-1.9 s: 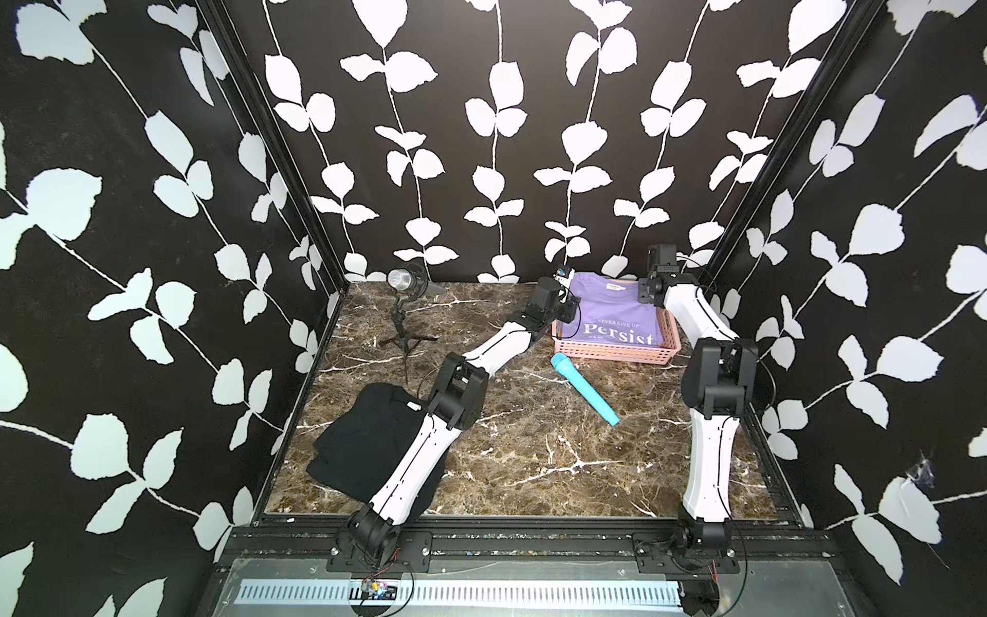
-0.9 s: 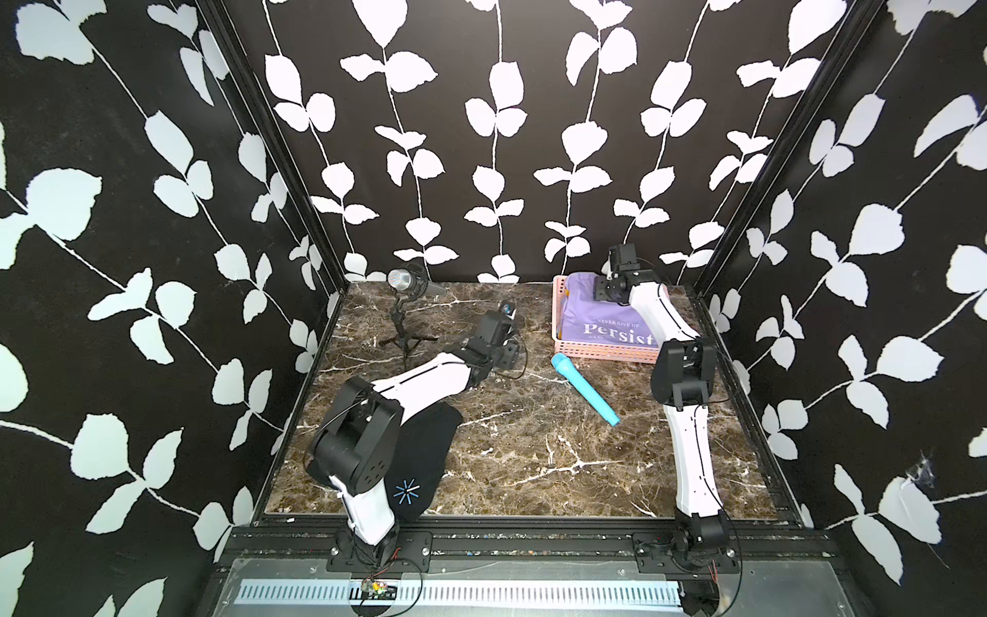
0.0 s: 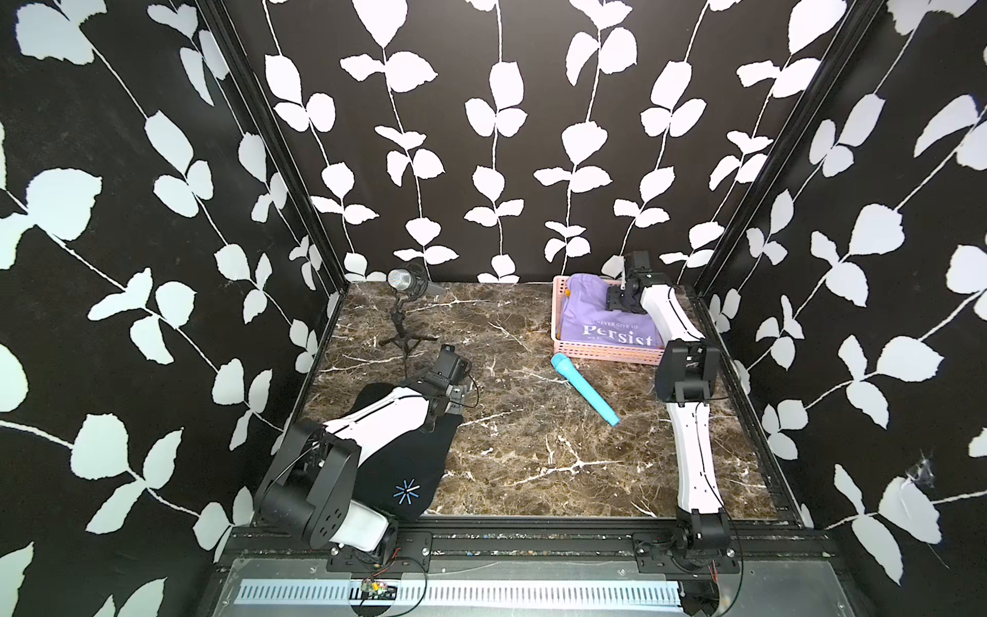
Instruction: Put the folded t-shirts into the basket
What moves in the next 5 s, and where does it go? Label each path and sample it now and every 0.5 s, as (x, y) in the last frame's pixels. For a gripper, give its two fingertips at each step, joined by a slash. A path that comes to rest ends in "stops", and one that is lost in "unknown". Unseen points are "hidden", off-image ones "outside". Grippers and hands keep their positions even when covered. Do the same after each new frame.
black folded t-shirt: (382, 449) (387, 447) (430, 433) (473, 426) (495, 423) (504, 432) (504, 432) (504, 432) (503, 424) (512, 420) (519, 398)
robot's left gripper: (425, 391)/(454, 395) (420, 424)/(451, 421) (464, 417)/(490, 412) (516, 397)/(541, 392) (462, 422)/(490, 418) (473, 439)/(502, 437) (435, 407)/(466, 404) (447, 403)/(473, 402) (465, 394)/(472, 393) (474, 391)/(476, 391) (488, 370)/(490, 370)
robot's right gripper: (608, 304)/(630, 307) (603, 287)/(630, 290) (592, 328)/(619, 329) (586, 366)/(614, 364) (536, 405)/(558, 400) (536, 410)/(559, 405) (537, 397)/(561, 390) (536, 401)/(559, 395) (535, 395)/(542, 395) (544, 386)/(545, 386) (550, 370)/(551, 370)

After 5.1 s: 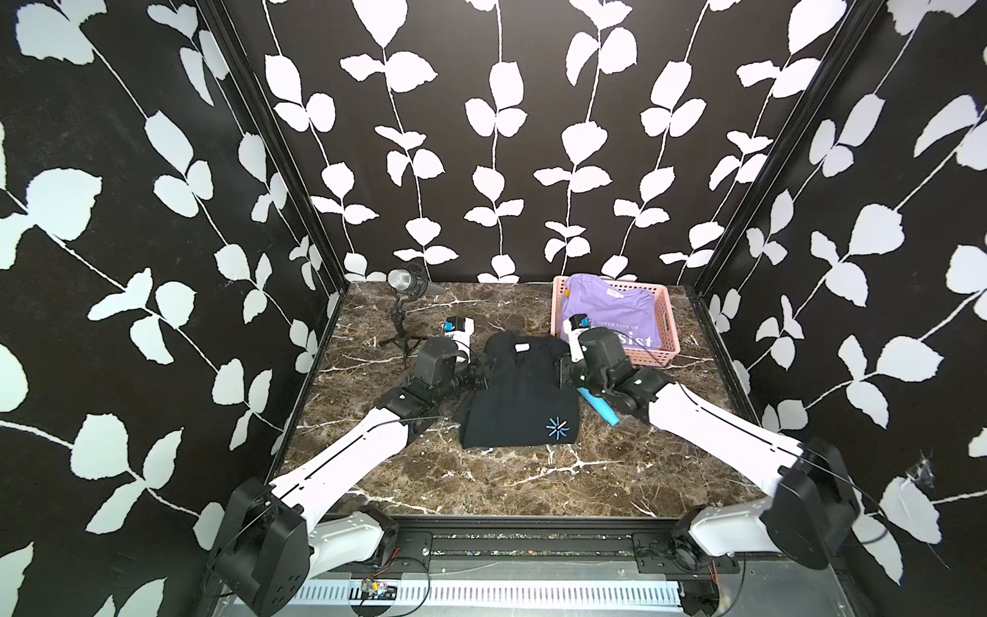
black folded t-shirt: (521, 390) (552, 362) (594, 333) (618, 320) stops
robot's left gripper: (494, 358)/(496, 358) (521, 326)/(523, 326) (564, 296)/(566, 295) (590, 282)/(592, 283) (584, 293)/(586, 294) (571, 292)/(581, 295) (558, 292)/(572, 295) (555, 295)/(570, 299) (555, 295)/(571, 300) (563, 307)/(581, 312) (548, 314)/(568, 320)
robot's right gripper: (555, 362)/(556, 362) (590, 338)/(591, 338) (631, 307)/(632, 307) (659, 291)/(661, 291) (657, 291)/(659, 291) (650, 292)/(651, 292) (647, 290)/(648, 291) (645, 290)/(645, 291) (645, 296)/(645, 296) (643, 290)/(650, 301) (649, 275)/(669, 288)

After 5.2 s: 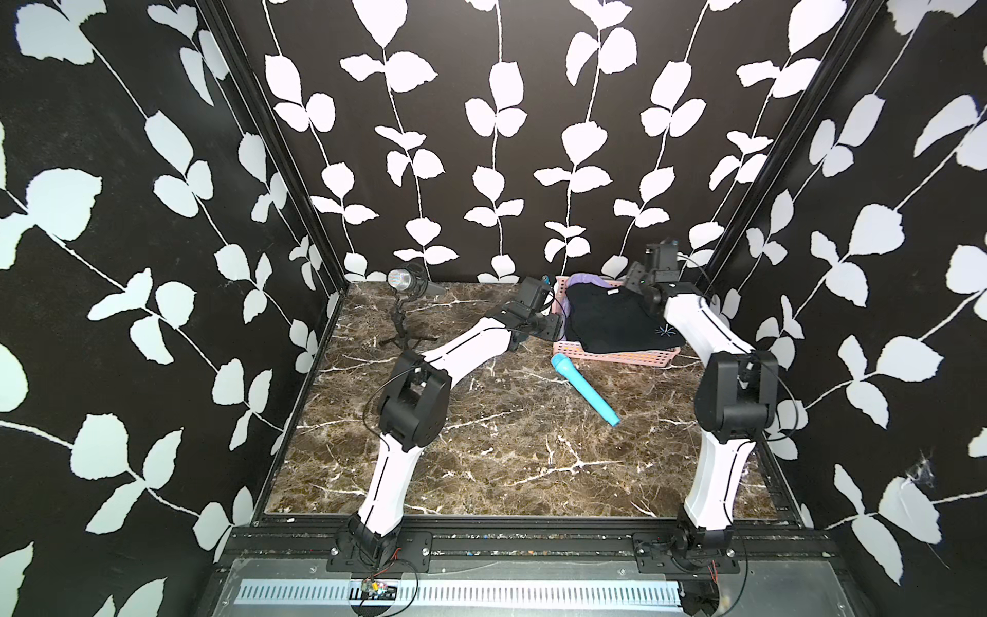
robot's left gripper: (541, 317)/(562, 324) (521, 325)/(544, 333) (512, 329)/(534, 336) (511, 329)/(533, 335) (509, 328)/(532, 335) (508, 329)/(531, 335) (501, 331)/(525, 337) (454, 324)/(485, 330) (381, 352)/(421, 351) (379, 369)/(416, 370) (380, 363)/(417, 365)
robot's right gripper: (632, 272)/(655, 282) (570, 287)/(593, 288) (568, 299)/(583, 299) (578, 293)/(579, 293) (584, 277)/(585, 277) (578, 282)/(584, 284) (568, 274)/(590, 279) (602, 306)/(638, 306) (663, 360)/(706, 366) (656, 374)/(695, 379) (647, 367)/(685, 372)

